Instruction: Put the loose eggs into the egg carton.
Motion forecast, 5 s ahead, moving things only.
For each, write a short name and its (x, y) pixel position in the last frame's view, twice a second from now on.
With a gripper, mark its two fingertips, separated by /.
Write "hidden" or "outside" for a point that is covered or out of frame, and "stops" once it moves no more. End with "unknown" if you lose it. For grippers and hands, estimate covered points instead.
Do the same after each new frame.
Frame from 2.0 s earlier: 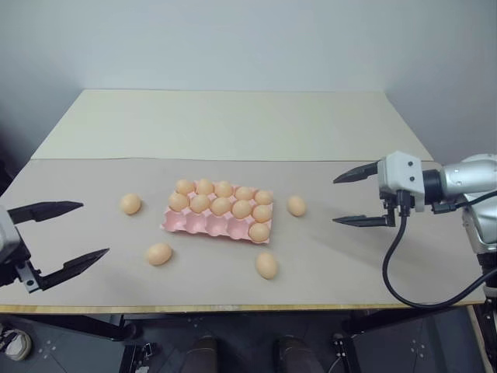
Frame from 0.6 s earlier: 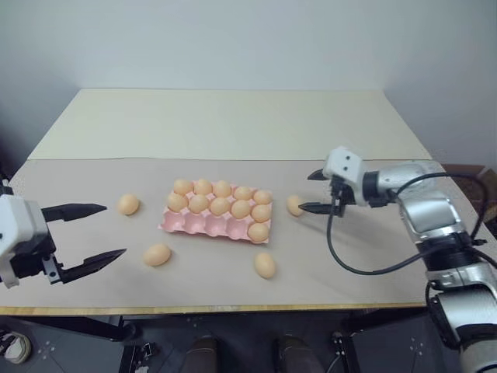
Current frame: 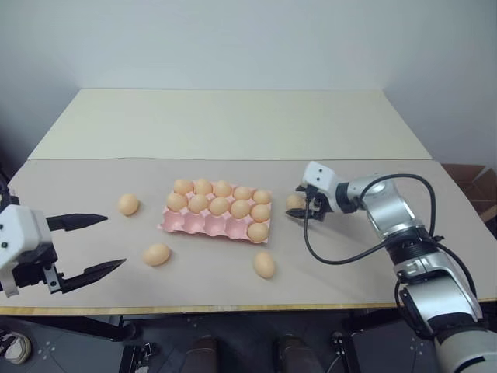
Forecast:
brown egg: (296, 206) (287, 200) (255, 188) (248, 205) (240, 221) (237, 228) (237, 228) (237, 228) (237, 228) (237, 228) hidden
brown egg: (265, 265) (265, 265) (265, 265) (265, 265) (265, 265) (265, 265) (265, 265) (265, 265) (266, 263) (221, 214) (207, 212)
left gripper: (108, 218)/(127, 259) (104, 221)/(123, 262) (98, 232)/(117, 271) (98, 232)/(117, 271) (97, 232)/(116, 271) (99, 232)/(117, 272) (101, 232)/(120, 271) (100, 232)/(119, 273) (100, 232)/(119, 272) (99, 235)/(117, 275) (97, 240)/(116, 280)
right gripper: (295, 190)/(285, 212) (285, 190)/(278, 204) (257, 176)/(250, 195) (263, 188)/(257, 215) (269, 200)/(264, 235) (289, 219)/(286, 257) (293, 228)/(289, 266) (266, 247)/(258, 281) (269, 250)/(260, 274) (224, 204)/(215, 227) (207, 200)/(199, 223)

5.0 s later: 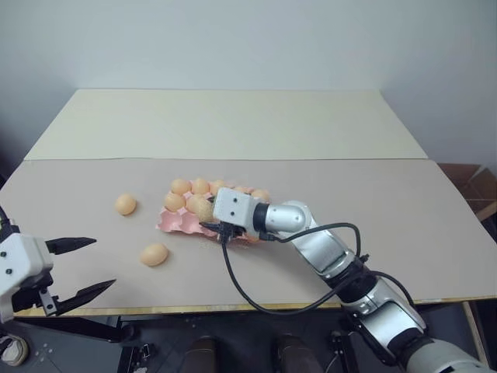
brown egg: (207, 212) (209, 224) (210, 225) (214, 223) stops
brown egg: (157, 254) (157, 254) (157, 254) (157, 254) (157, 254) (157, 254) (158, 256) (179, 214) (190, 216) (192, 221) (194, 221)
left gripper: (97, 240)/(116, 280) (96, 237)/(116, 276) (98, 245)/(117, 282) (108, 241)/(133, 274) (141, 238)/(163, 267) (154, 234)/(175, 259) (167, 242)/(179, 256) (187, 200)/(199, 214) (192, 190)/(210, 213) (186, 191)/(208, 219) (117, 228)/(141, 260)
right gripper: (207, 200)/(199, 223) (210, 199)/(203, 235) (266, 221)/(266, 261) (277, 224)/(276, 263) (281, 225)/(277, 263) (280, 229)/(275, 267) (281, 225)/(274, 263) (282, 220)/(273, 256) (284, 221)/(273, 256) (286, 221)/(274, 256) (296, 223)/(288, 258)

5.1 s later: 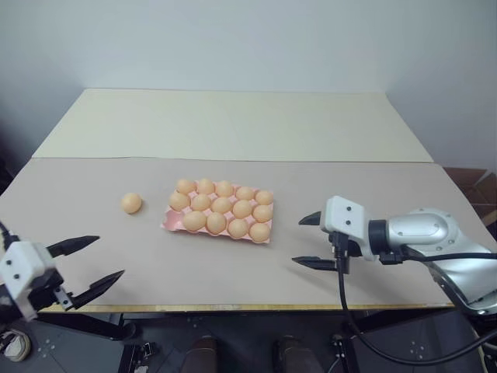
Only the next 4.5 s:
brown egg: (129, 204) (130, 203) (131, 203) (133, 202) (143, 200) (152, 198) (164, 205) (170, 215) stops
left gripper: (100, 237)/(125, 270) (98, 227)/(127, 248) (108, 211)/(139, 217) (120, 204)/(150, 202) (135, 196)/(159, 200) (149, 187)/(169, 197) (167, 187)/(187, 204) (179, 189)/(200, 214) (178, 197)/(196, 232) (130, 228)/(152, 268)
right gripper: (298, 223)/(291, 259) (299, 223)/(292, 258) (299, 221)/(292, 257) (300, 220)/(292, 256) (301, 219)/(291, 254) (301, 218)/(290, 252) (301, 220)/(290, 255) (302, 225)/(290, 259) (306, 221)/(295, 255) (328, 217)/(324, 253)

